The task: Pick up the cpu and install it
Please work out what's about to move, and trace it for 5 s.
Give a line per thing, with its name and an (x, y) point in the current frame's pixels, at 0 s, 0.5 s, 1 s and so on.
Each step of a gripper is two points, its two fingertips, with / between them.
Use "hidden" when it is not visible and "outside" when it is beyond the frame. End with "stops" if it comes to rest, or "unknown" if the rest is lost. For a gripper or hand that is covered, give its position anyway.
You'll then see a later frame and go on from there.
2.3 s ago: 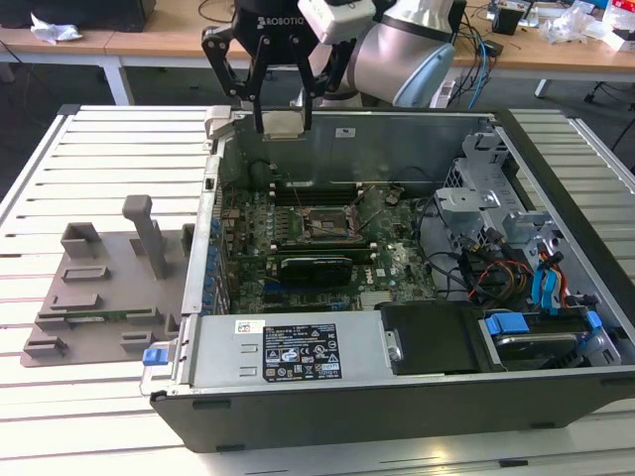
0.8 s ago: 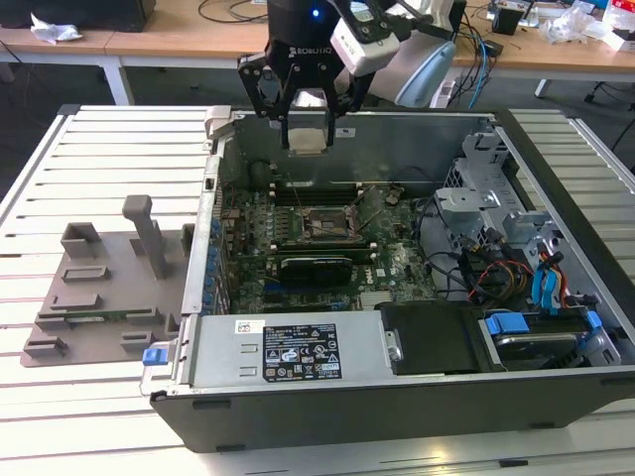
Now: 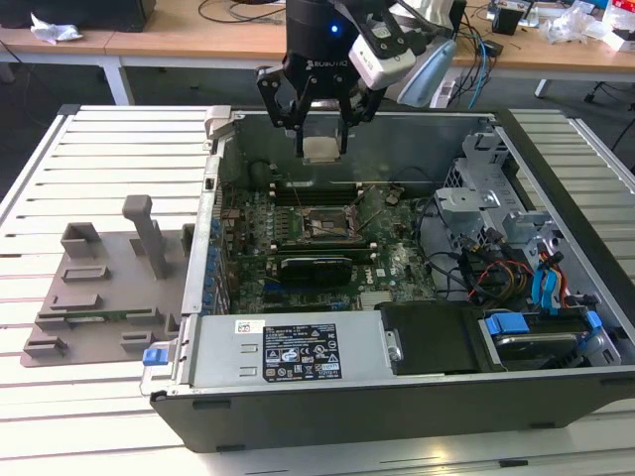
square silver CPU: (320, 150) (327, 157) (331, 162) (334, 167) (335, 170) (336, 174) (337, 178) (338, 181) (340, 181) stops
gripper: (339, 153)/(302, 155) (344, 159)/(308, 161) (347, 163)/(311, 166) (349, 169)/(314, 171) (351, 172)/(316, 174) (351, 175)/(317, 178) (352, 178)/(318, 181) (353, 183)/(319, 185) (355, 184)/(322, 186) stops

